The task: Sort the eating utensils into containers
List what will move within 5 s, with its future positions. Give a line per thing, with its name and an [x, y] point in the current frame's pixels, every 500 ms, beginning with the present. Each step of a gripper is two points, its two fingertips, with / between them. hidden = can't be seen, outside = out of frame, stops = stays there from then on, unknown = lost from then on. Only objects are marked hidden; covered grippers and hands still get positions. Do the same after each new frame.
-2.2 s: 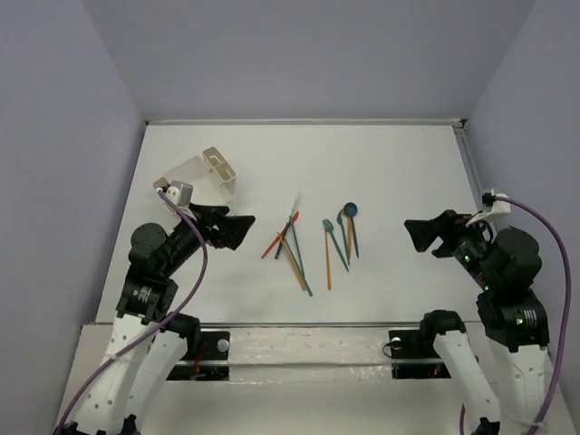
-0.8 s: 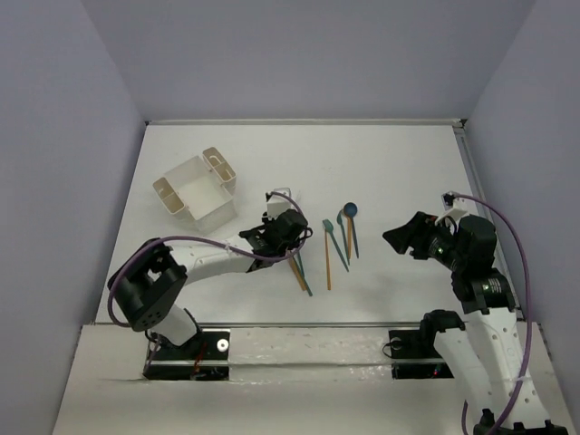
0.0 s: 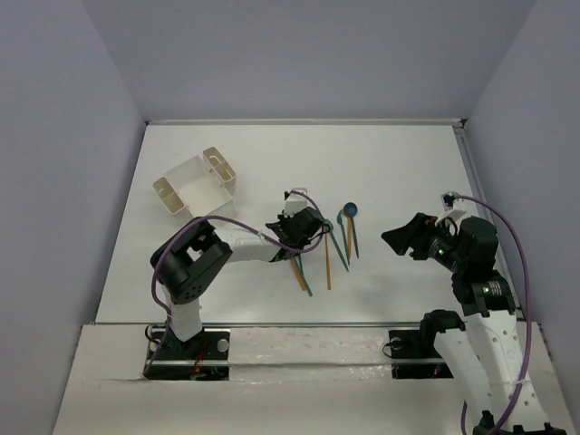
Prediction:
teal chopstick: [297, 247] [299, 240] [304, 233] [304, 233] [304, 233] [304, 233] [304, 233] [304, 232] [269, 162] hidden hidden
robot's left gripper: [294, 232]/[296, 232] [299, 206]/[299, 206] [203, 123]/[203, 123] [278, 179]/[279, 179] [301, 211]/[309, 212] [307, 210]/[311, 211] [305, 211]/[308, 212] [309, 210]/[309, 210] [287, 124]/[287, 124] [200, 88]/[200, 88] [193, 91]/[193, 91]
robot's right gripper: [382, 232]/[397, 234] [381, 232]/[397, 233] [381, 233]/[397, 234] [374, 236]/[387, 237] [370, 238]/[384, 238] stops

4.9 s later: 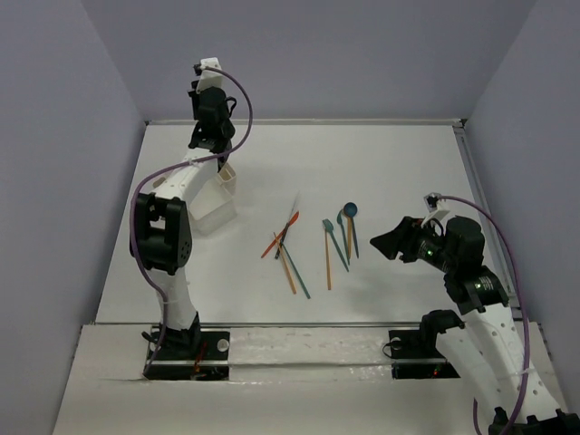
teal chopstick: [295, 270] [295, 270] [295, 270] [295, 270] [295, 270] [295, 270] [295, 270] [295, 270] [289, 254] [268, 206] [228, 136]
robot's left gripper: [195, 94]/[195, 94] [196, 105]/[196, 105] [201, 127]/[209, 125] [187, 117]/[217, 106] [187, 105]/[219, 93] [202, 206]/[231, 205] [202, 214]/[231, 214] [204, 215]/[232, 216] [203, 215]/[232, 216] [200, 208]/[230, 208] [183, 189]/[214, 188]
robot's right gripper: [370, 238]/[383, 238] [369, 238]/[382, 237] [369, 238]/[382, 236] [364, 239]/[377, 239] [309, 255]/[320, 251] [287, 251]/[296, 248] [284, 249]/[291, 246] [286, 249]/[292, 246] [287, 248]/[288, 248] [271, 201]/[271, 201] [228, 109]/[228, 109]

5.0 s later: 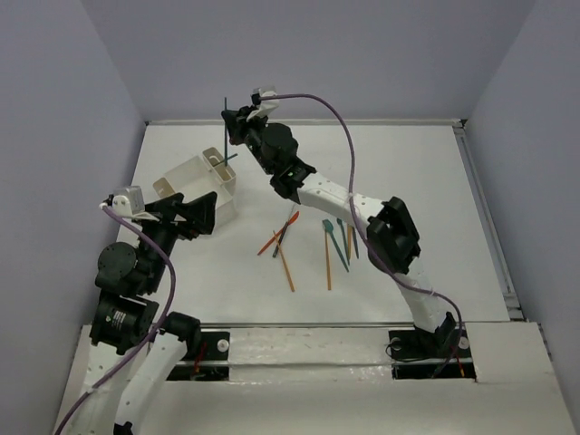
teal chopstick: [226, 131] [229, 111] [221, 128] [217, 152] stops
robot's left gripper: [185, 190]/[215, 189] [185, 192]/[216, 189] [185, 191]/[216, 188] [185, 192]/[216, 188] [181, 192]/[213, 188] [218, 204]/[239, 200] [274, 257]/[287, 254] [283, 251]/[292, 249] [276, 251]/[289, 249] [286, 250]/[296, 249] [285, 247]/[291, 247]
robot's right gripper: [226, 108]/[226, 108] [229, 93]/[229, 93] [221, 107]/[221, 107] [211, 129]/[225, 124] [216, 122]/[240, 114] [305, 214]/[314, 212] [344, 234]/[355, 232] [345, 248]/[355, 246] [343, 251]/[353, 249] [341, 252]/[351, 250] [343, 256]/[352, 254]

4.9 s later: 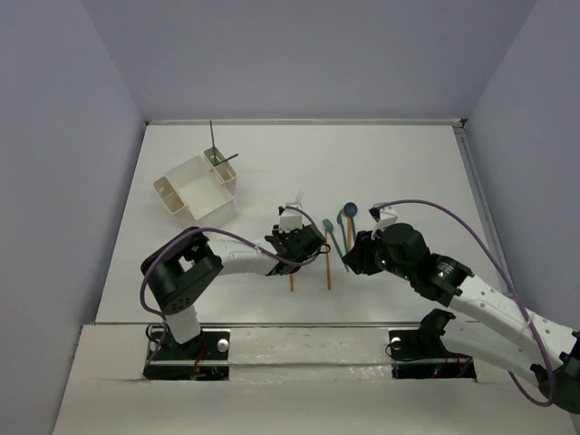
orange chopstick: [290, 259] [290, 259] [290, 224] hidden hidden [202, 123] [201, 130] hidden [209, 148] stops
robot's left gripper: [285, 247]/[293, 247] [290, 245]/[290, 245] [288, 208]/[288, 208] [209, 111]/[209, 111] [203, 115]/[203, 115] [196, 107]/[196, 107] [195, 122]/[200, 120] [175, 122]/[205, 109] [166, 100]/[200, 83] [206, 196]/[234, 191] [208, 210]/[236, 207]
robot's right gripper: [343, 255]/[352, 253] [343, 255]/[352, 253] [343, 251]/[352, 249] [341, 248]/[350, 246] [337, 247]/[346, 244] [334, 247]/[342, 244] [334, 246]/[343, 242] [333, 251]/[344, 248] [329, 251]/[340, 250] [326, 256]/[336, 255] [321, 249]/[325, 249]

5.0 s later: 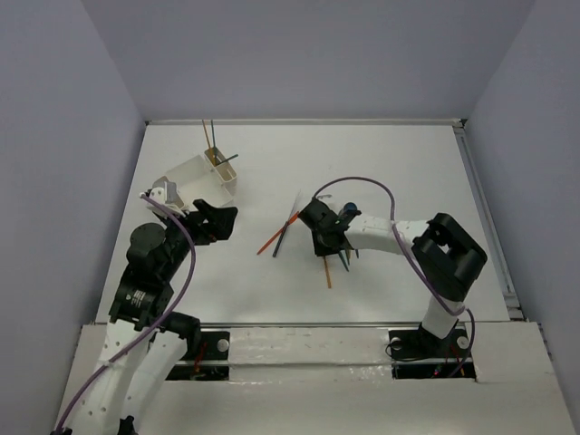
orange chopstick: [324, 257] [315, 246] [304, 227] [282, 200] [227, 135] [208, 132] [215, 122] [216, 142] [224, 161] stops
robot's left gripper: [208, 210]/[236, 207] [210, 216]/[238, 215] [208, 215]/[236, 215] [193, 210]/[223, 208] [171, 204]/[203, 199] [168, 205]/[200, 197] [169, 204]/[201, 197] [170, 204]/[201, 197] [171, 204]/[203, 197] [236, 216]/[260, 214] [284, 219]/[297, 219]
robot's right gripper: [321, 249]/[325, 249] [320, 246]/[320, 246] [304, 218]/[304, 218] [282, 191]/[282, 191] [229, 128]/[229, 128] [207, 124]/[207, 124] [213, 113]/[213, 113] [210, 136]/[217, 132] [198, 124]/[223, 112] [295, 168]/[314, 163] [347, 238]/[359, 237]

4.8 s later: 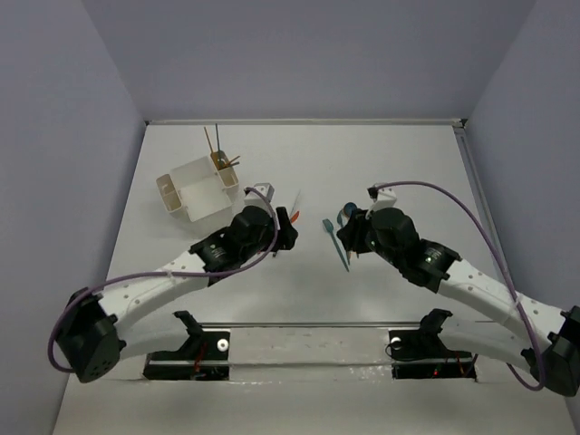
metal knife with dark handle: [287, 223] [287, 223] [287, 223] [287, 211] [188, 156] [131, 134] [141, 140] [153, 159] [152, 168] stops
robot's left gripper: [276, 232]/[294, 232] [280, 218]/[290, 219] [283, 224]/[288, 225] [285, 219]/[286, 219] [199, 146]/[199, 146] [141, 150]/[142, 150] [146, 156]/[147, 156] [147, 164]/[148, 163] [143, 173]/[168, 156] [218, 154]/[240, 148] [275, 226]/[292, 229]
robot's right gripper: [337, 229]/[349, 228] [348, 245]/[359, 244] [346, 246]/[358, 245] [345, 248]/[357, 247] [342, 246]/[354, 245] [338, 248]/[350, 245] [332, 248]/[344, 245] [333, 247]/[344, 243] [334, 245]/[345, 242] [341, 247]/[353, 244] [351, 248]/[364, 246]

